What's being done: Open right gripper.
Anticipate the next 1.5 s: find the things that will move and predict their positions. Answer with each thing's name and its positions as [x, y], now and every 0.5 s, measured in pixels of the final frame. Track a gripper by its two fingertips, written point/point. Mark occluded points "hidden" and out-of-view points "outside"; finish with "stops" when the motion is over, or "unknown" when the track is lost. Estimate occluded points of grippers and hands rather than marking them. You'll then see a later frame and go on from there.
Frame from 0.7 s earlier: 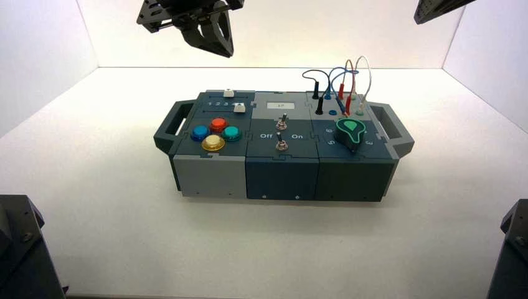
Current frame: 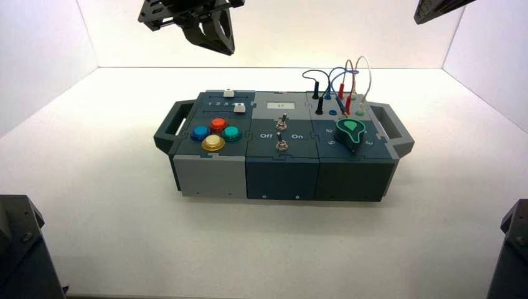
robot's right gripper: [426, 9]/[426, 9] [389, 3]/[462, 14] [390, 10]/[464, 20] [391, 11]/[465, 21]

